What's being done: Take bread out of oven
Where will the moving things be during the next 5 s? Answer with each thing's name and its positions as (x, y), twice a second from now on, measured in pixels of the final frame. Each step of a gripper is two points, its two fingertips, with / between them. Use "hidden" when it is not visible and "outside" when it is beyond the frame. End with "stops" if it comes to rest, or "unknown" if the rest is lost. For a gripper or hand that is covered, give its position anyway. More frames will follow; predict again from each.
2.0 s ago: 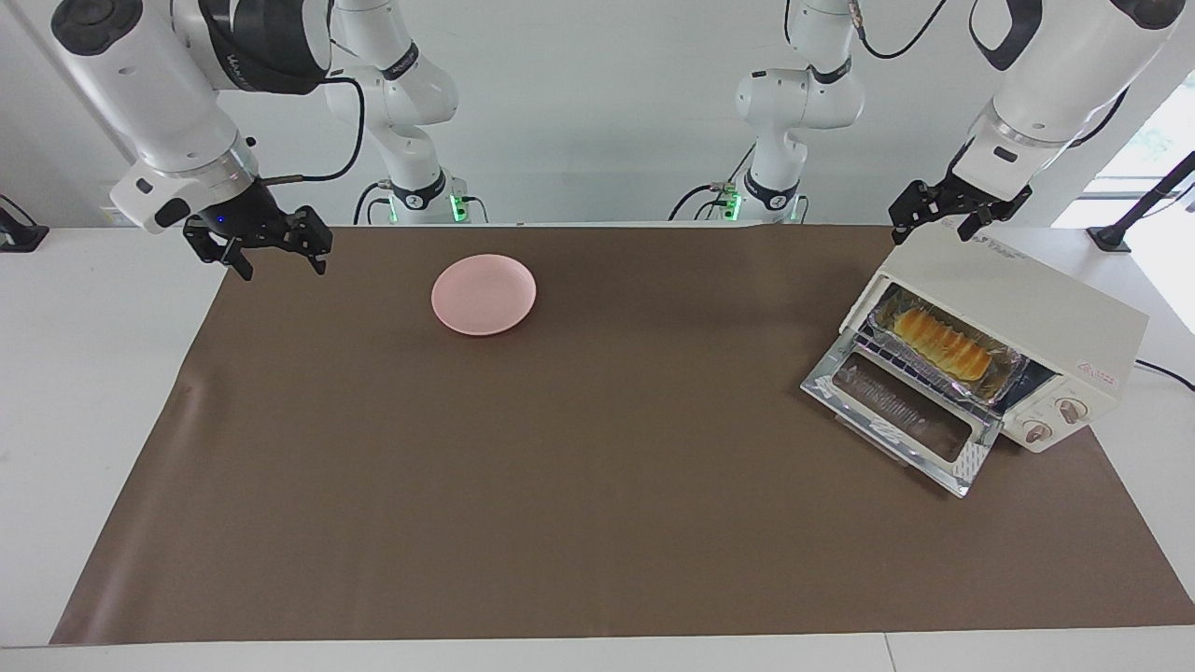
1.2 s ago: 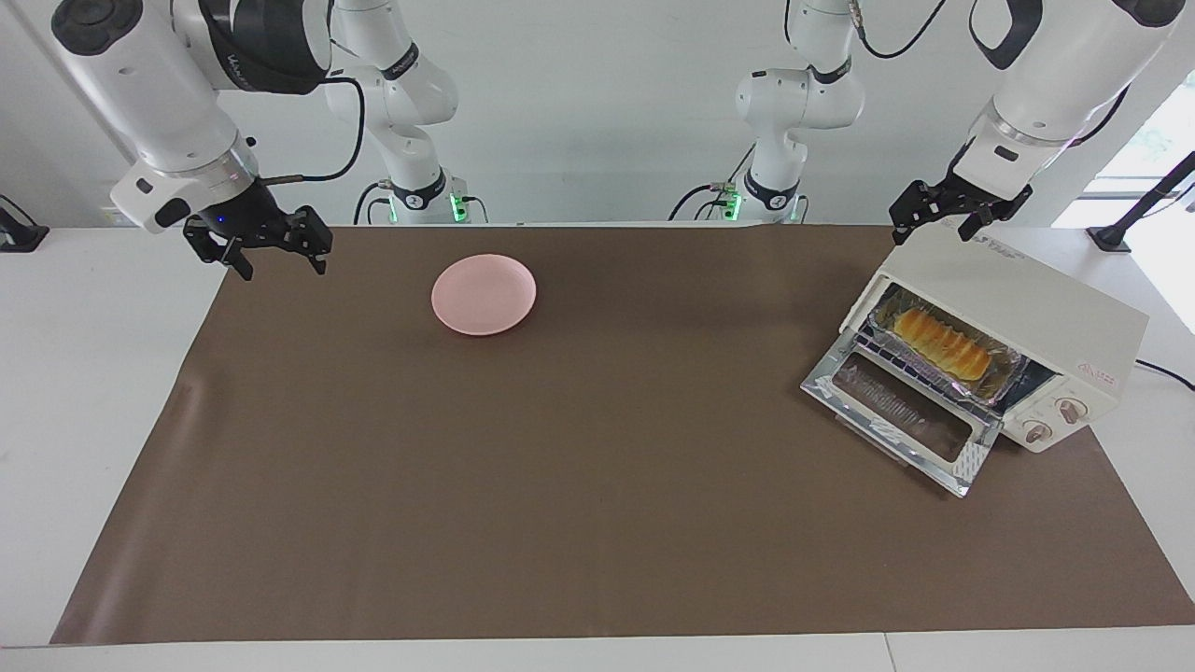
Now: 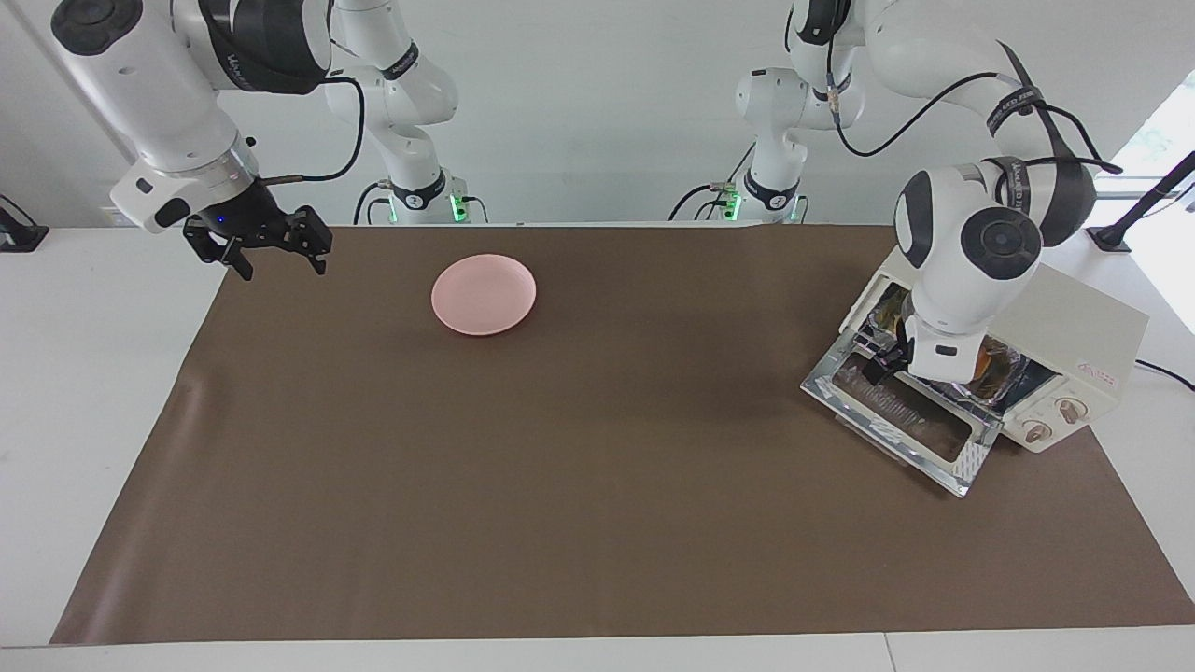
aluminium foil tray: (939, 345) (939, 345) (939, 345) (939, 346) (922, 373) (839, 405) (690, 401) (623, 386) (583, 375) stops
ridged yellow bread loaf: (941, 343) (941, 343) (941, 343) (941, 344) (919, 373) (831, 410) (683, 406) (620, 392) (583, 380) stops
robot's left gripper: (882, 379)/(930, 349) (877, 386)/(922, 355) (874, 385)/(918, 355) (876, 389)/(912, 364) (899, 386)/(900, 386) (782, 418)/(783, 417) (640, 402)/(641, 402) (565, 383)/(565, 383) (546, 369)/(546, 369) (536, 368)/(548, 370) (529, 366)/(582, 371)
robot's right gripper: (252, 274)/(320, 269) (252, 274)/(320, 269) (252, 274)/(320, 269) (252, 274)/(320, 269) (252, 274)/(320, 269) (252, 274)/(320, 269) (252, 274)/(320, 269) (252, 274)/(319, 269) (253, 278)/(321, 273) (310, 302)/(377, 295) (331, 321)/(398, 314)

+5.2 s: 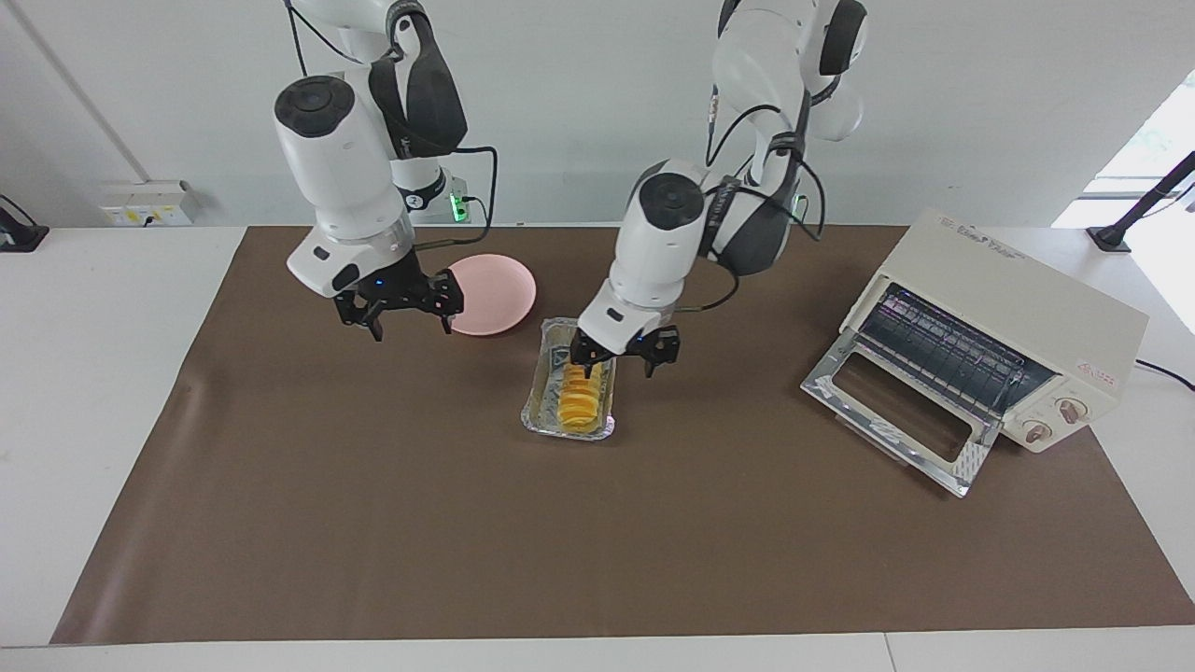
aluminium foil tray: (573, 379) (573, 379) (573, 379) (573, 379) (573, 379) (561, 385) (516, 402) (466, 411) stops
ridged yellow bread loaf: (581, 386) (581, 386) (581, 386) (581, 386) (580, 386) (568, 393) (522, 411) (476, 420) stops
robot's left gripper: (589, 375)/(645, 374) (800, 356)/(854, 343) (915, 281)/(972, 274) (896, 238)/(952, 234) (904, 250)/(962, 245) (890, 252)/(949, 249) (894, 253)/(953, 248) (897, 257)/(957, 253) stops
robot's right gripper: (382, 336)/(446, 330) (517, 362)/(572, 364) (528, 383)/(573, 389) (519, 365)/(559, 372) (520, 361)/(554, 368) (538, 369)/(538, 369) (456, 398)/(456, 398) (433, 399)/(434, 399) (407, 403)/(439, 399) (429, 407)/(482, 403) (433, 416)/(482, 414)

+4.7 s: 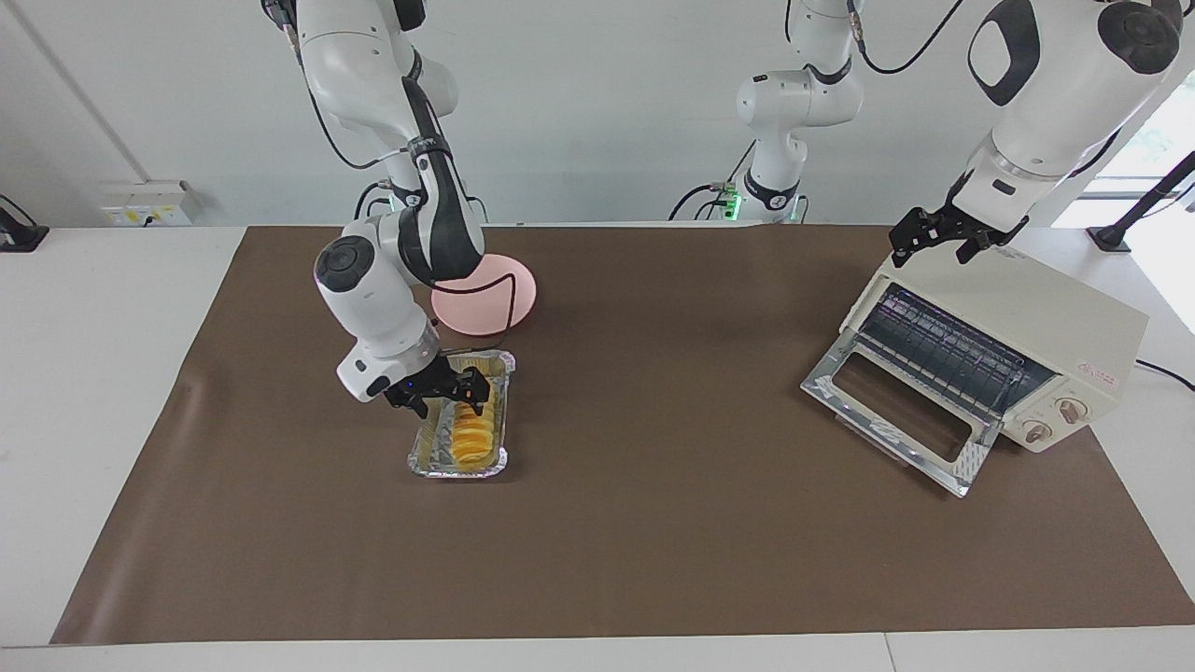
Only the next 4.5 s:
ridged yellow bread loaf: (474, 420) (474, 420) (474, 420) (474, 399) (465, 319) (473, 288) (488, 290) stops
robot's right gripper: (427, 414)/(478, 411) (442, 417)/(489, 415) (459, 418)/(484, 417) (470, 406)/(476, 405) (459, 309)/(463, 308) (462, 274)/(466, 274) (488, 287)/(492, 287) (484, 287)/(493, 287) (456, 283)/(501, 281) (357, 259)/(419, 254)

